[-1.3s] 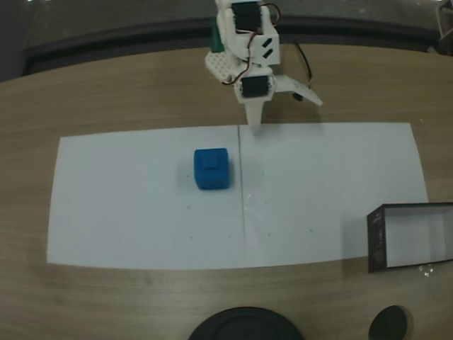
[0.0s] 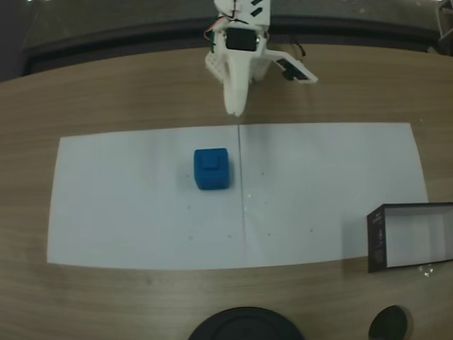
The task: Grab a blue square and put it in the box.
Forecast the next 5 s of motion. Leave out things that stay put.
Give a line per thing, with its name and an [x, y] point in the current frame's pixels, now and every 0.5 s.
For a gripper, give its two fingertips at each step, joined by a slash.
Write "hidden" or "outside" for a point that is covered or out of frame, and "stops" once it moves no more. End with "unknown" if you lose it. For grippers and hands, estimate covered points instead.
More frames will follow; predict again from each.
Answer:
blue cube: [212, 169] [212, 169] [212, 168] [269, 178] [364, 195] [439, 209] [433, 208] [427, 207] [424, 220] [422, 233] [422, 233]
white robot gripper: [231, 113]/[238, 116] [218, 145]/[217, 162] [214, 162]/[211, 186] [267, 173]/[271, 193] [356, 188]/[372, 204] [425, 200]/[452, 213] [419, 200]/[450, 215] [412, 200]/[449, 217] [389, 154]/[411, 163] [367, 108]/[373, 109] [262, 52]/[265, 53]

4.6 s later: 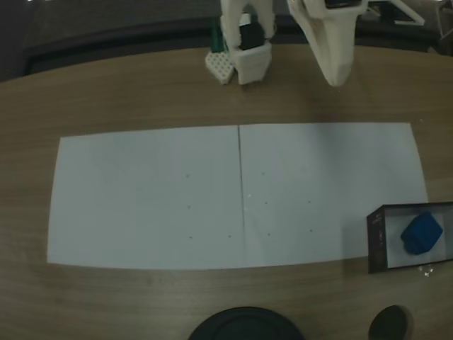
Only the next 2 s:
white robot gripper: [333, 85]/[338, 86] [259, 59]/[262, 60] [245, 94]/[248, 95] [240, 126]/[242, 127] [241, 142]/[243, 144]

